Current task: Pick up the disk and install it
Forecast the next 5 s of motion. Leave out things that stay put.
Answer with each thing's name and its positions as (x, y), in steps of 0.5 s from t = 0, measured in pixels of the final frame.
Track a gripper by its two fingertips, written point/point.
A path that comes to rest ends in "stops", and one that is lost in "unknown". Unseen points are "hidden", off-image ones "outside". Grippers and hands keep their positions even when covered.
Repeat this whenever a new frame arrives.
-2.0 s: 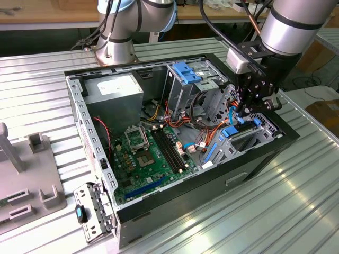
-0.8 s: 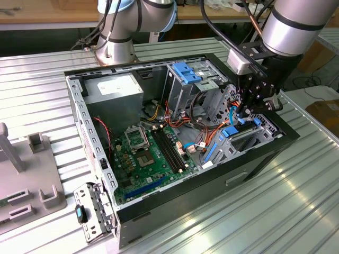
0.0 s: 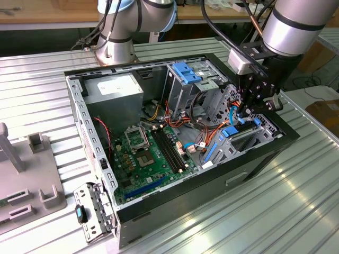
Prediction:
blue SATA cable: (233, 113) (234, 113) (235, 113) (236, 114) (236, 114) (236, 114) (236, 114) (236, 114) (237, 114) stops
gripper: (243, 112)/(245, 115) (243, 112)/(245, 115) (246, 116)/(248, 118) (248, 115)/(250, 118) (247, 116)/(249, 118) (247, 116)/(249, 119) (247, 116)/(249, 119) (248, 116)/(249, 119) (249, 118)/(251, 120) stops

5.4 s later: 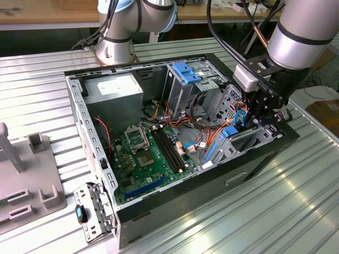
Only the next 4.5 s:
gripper: (251, 122)/(253, 124) (252, 122)/(254, 125) (252, 122)/(254, 125) (251, 122)/(254, 125) (252, 123)/(254, 125) (253, 124)/(255, 127) (250, 122)/(252, 124) (247, 120)/(249, 123) (244, 118)/(246, 120) (244, 118)/(246, 120)

